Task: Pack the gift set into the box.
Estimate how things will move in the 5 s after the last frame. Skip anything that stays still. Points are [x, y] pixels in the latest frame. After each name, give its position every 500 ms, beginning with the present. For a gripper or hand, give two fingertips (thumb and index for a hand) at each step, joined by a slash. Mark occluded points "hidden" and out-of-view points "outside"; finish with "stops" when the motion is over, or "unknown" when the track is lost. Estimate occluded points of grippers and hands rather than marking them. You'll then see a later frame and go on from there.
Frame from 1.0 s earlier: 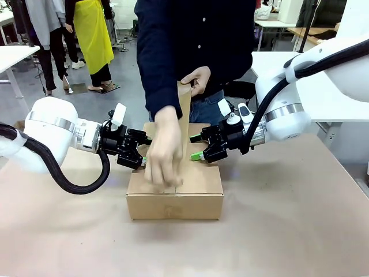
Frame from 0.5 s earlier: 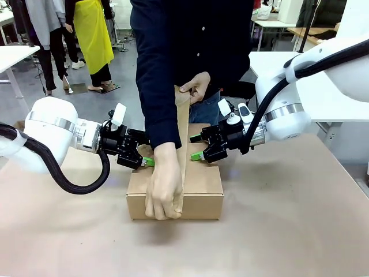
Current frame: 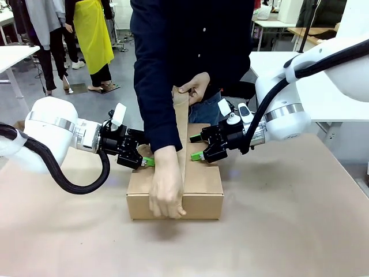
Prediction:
brown packing tape strip: [177, 152] [177, 153] [177, 155] [177, 156] [177, 158] stops
hand on the left: [185, 213]/[175, 218] [188, 181]/[179, 194] [191, 148]/[182, 171] [193, 122]/[184, 152] [192, 118]/[184, 145] [188, 118]/[181, 139] [181, 120]/[174, 134] [176, 119]/[170, 127] outside outside outside
hand on the right: [179, 90]/[187, 99] [180, 93]/[187, 101] [180, 97]/[187, 104] [180, 101]/[186, 108] [183, 111]/[185, 118] [187, 117]/[188, 125] [196, 120]/[199, 129] [201, 122]/[204, 132] [207, 125]/[211, 136] [210, 127]/[214, 138] [209, 126]/[213, 138]
robot's left gripper: [156, 164]/[159, 144] [156, 164]/[159, 144] [156, 164]/[159, 144] [156, 164]/[159, 144] [156, 164]/[159, 144] [156, 164]/[159, 144] [156, 164]/[159, 144] [156, 164]/[159, 144] [134, 147]/[140, 125] [60, 128]/[66, 105] [62, 127]/[67, 104]
robot's right gripper: [190, 142]/[191, 157] [190, 142]/[191, 157] [190, 142]/[191, 157] [190, 142]/[191, 157] [190, 142]/[191, 157] [190, 142]/[191, 158] [190, 142]/[191, 157] [190, 142]/[191, 157] [193, 128]/[197, 145] [273, 103]/[276, 120] [271, 102]/[273, 121]

